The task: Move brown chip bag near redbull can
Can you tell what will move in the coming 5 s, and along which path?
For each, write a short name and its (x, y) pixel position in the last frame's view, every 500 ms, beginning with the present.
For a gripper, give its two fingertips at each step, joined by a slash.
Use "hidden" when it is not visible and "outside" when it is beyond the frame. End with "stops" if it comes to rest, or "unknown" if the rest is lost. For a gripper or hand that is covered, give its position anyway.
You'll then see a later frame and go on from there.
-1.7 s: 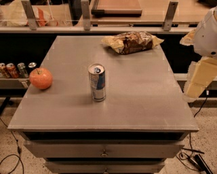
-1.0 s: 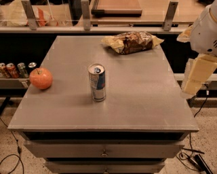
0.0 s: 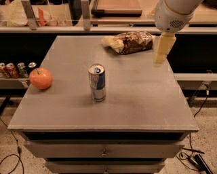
robot gripper: (157, 65)/(150, 16) (155, 61)/(149, 14) (147, 54)/(148, 11) (137, 51)/(141, 13) (132, 50)/(137, 17) (128, 52)/(134, 21) (124, 53)/(130, 26) (123, 55)/(128, 30) (121, 56)/(127, 33) (122, 54)/(126, 35) (125, 49)/(127, 39)

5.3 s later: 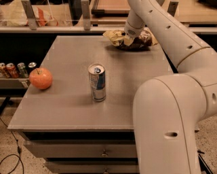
brown chip bag: (133, 39) (137, 37) (141, 34) (144, 32) (145, 32) (151, 35) (157, 40) (160, 46) (156, 52) (152, 59) (143, 66)
robot gripper: (127, 46)/(128, 41) (131, 42)/(132, 37) (135, 38)/(136, 34) (137, 35)/(138, 31) (136, 34)/(137, 30) (142, 38)/(142, 34) (146, 43)/(147, 38) (148, 49)/(149, 44) (145, 55)/(146, 50) (141, 61)/(142, 56) (133, 68)/(134, 63)

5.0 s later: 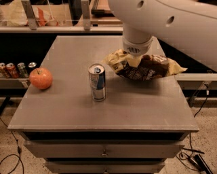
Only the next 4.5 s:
brown chip bag: (143, 66) (140, 69) (137, 70) (139, 70) (140, 70) (141, 70) (142, 71) stops
robot gripper: (133, 68)/(134, 63) (129, 72)/(130, 67) (126, 73)/(127, 68) (127, 72)/(129, 67) (129, 72)/(131, 67) (130, 73)/(132, 67) (130, 80)/(135, 62) (130, 86)/(138, 54) (132, 88)/(142, 51) (136, 89)/(146, 49)

